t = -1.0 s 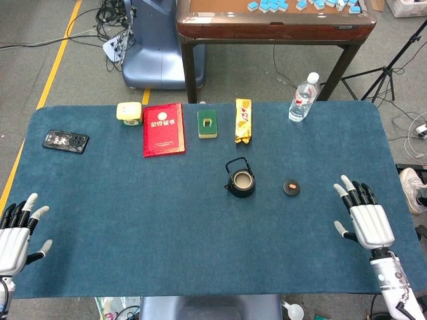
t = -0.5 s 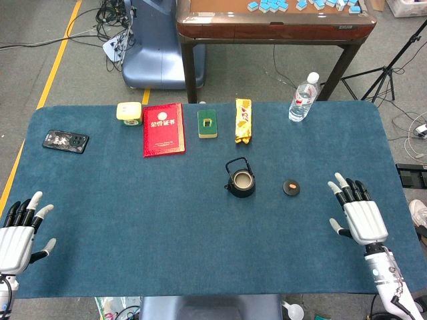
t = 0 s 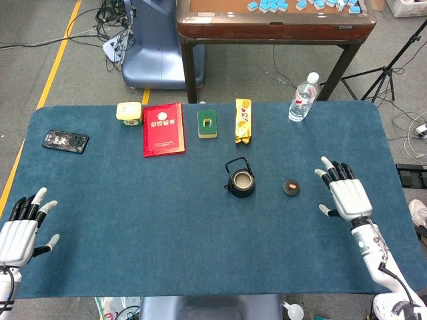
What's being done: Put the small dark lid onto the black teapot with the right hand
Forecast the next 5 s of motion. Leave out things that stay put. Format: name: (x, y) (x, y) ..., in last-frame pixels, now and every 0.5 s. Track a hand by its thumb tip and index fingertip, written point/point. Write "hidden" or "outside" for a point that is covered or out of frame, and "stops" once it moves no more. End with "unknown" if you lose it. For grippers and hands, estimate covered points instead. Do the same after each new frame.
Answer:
small dark round lid: (292, 188) (292, 188) (292, 188) (292, 188) (292, 188) (292, 188) (292, 188) (292, 189) (291, 189) (288, 188) (279, 180)
left robot hand: (58, 235)/(57, 202) (58, 229)/(56, 197) (56, 227)/(54, 195) (56, 228)/(55, 196) (55, 228)/(54, 196) (54, 228)/(53, 196) (54, 228)/(52, 196) (53, 227)/(52, 196) (53, 227)/(51, 196) (49, 227)/(47, 195) (42, 227)/(39, 195)
right robot hand: (320, 206)/(316, 171) (307, 195)/(302, 168) (295, 194)/(290, 169) (295, 198)/(289, 174) (295, 199)/(289, 176) (294, 199)/(288, 177) (292, 198)/(287, 178) (292, 198)/(288, 180) (292, 198)/(287, 181) (289, 197)/(284, 179) (280, 190)/(274, 171)

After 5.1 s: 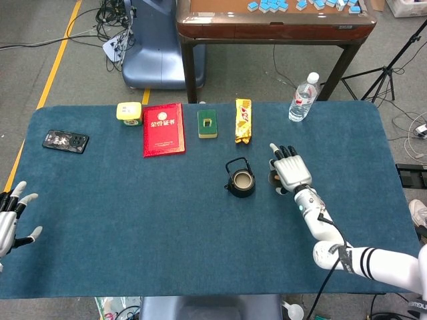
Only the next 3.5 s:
small dark round lid: (277, 178) (258, 175) (250, 176) (247, 177) (243, 178) stops
left robot hand: (41, 227)/(37, 195) (30, 229)/(25, 196) (25, 230)/(19, 198) (22, 231)/(16, 199) (19, 232)/(13, 200) (19, 232)/(11, 200) (24, 231)/(18, 199) (34, 230)/(30, 198)
right robot hand: (278, 189)/(272, 169) (259, 186)/(252, 166) (251, 186)/(244, 166) (249, 187)/(241, 168) (246, 187)/(238, 168) (245, 187)/(235, 164) (264, 189)/(255, 162) (296, 192)/(291, 161)

